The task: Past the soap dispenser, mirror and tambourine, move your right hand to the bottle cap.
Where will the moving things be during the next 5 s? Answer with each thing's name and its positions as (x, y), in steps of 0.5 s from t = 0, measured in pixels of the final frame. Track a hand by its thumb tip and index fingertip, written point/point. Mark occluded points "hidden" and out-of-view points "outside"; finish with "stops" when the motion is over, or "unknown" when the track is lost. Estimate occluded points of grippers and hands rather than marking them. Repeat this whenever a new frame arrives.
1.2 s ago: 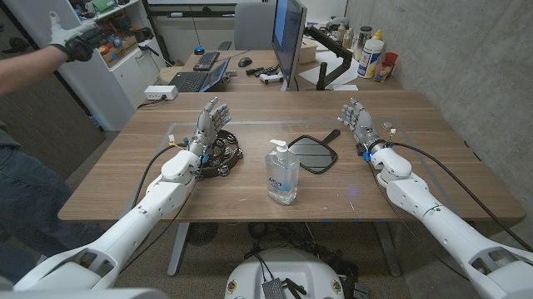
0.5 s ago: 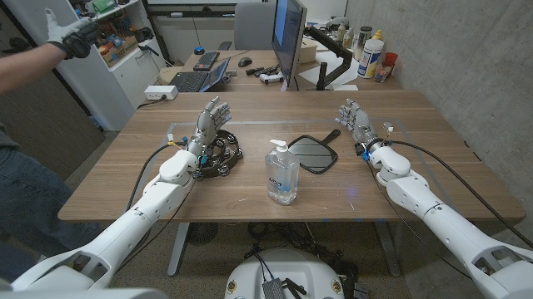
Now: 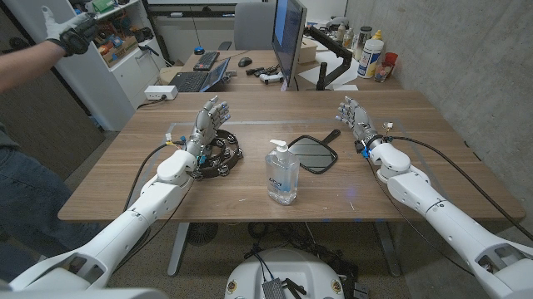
right silver robot hand: (346, 97)/(341, 104) (344, 96)/(341, 103) (343, 96)/(341, 102) (343, 95)/(342, 102) (343, 96)/(344, 102) (343, 97)/(346, 102) (345, 98)/(348, 103) (346, 99)/(351, 104) (349, 100)/(355, 105) (351, 102)/(358, 106) (354, 104)/(361, 107)
gloved human hand: (44, 7)/(88, 14) (43, 6)/(86, 11) (43, 6)/(83, 9) (43, 6)/(81, 7) (44, 6)/(81, 5) (46, 7)/(81, 3) (50, 8)/(83, 2) (54, 11)/(85, 2) (56, 12)/(87, 2) (59, 13)/(92, 2) (63, 13)/(98, 2)

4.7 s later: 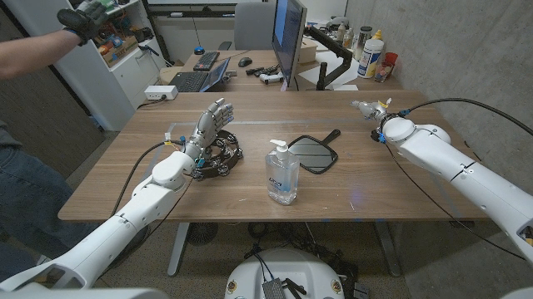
left silver robot hand: (223, 99)/(231, 105) (224, 99)/(232, 105) (226, 100)/(233, 105) (227, 101)/(234, 106) (229, 102)/(236, 106) (231, 102)/(238, 106) (232, 101)/(239, 106) (234, 101)/(240, 106) (235, 101)/(242, 107) (237, 101)/(243, 106) (240, 101)/(247, 106)
right silver robot hand: (352, 103)/(359, 106) (355, 104)/(363, 107) (358, 105)/(367, 108) (360, 105)/(371, 108) (362, 105)/(375, 108) (365, 105)/(379, 107) (367, 103)/(382, 106) (369, 101)/(384, 104) (371, 102)/(386, 105) stops
gloved human hand: (61, 13)/(95, 2) (64, 13)/(100, 2) (67, 12)/(104, 1) (69, 10)/(108, 0) (73, 7)/(114, 0) (78, 5)/(121, 0) (81, 4)/(125, 0) (85, 5)/(129, 0) (89, 6)/(132, 0) (93, 7)/(133, 1) (94, 8)/(134, 2)

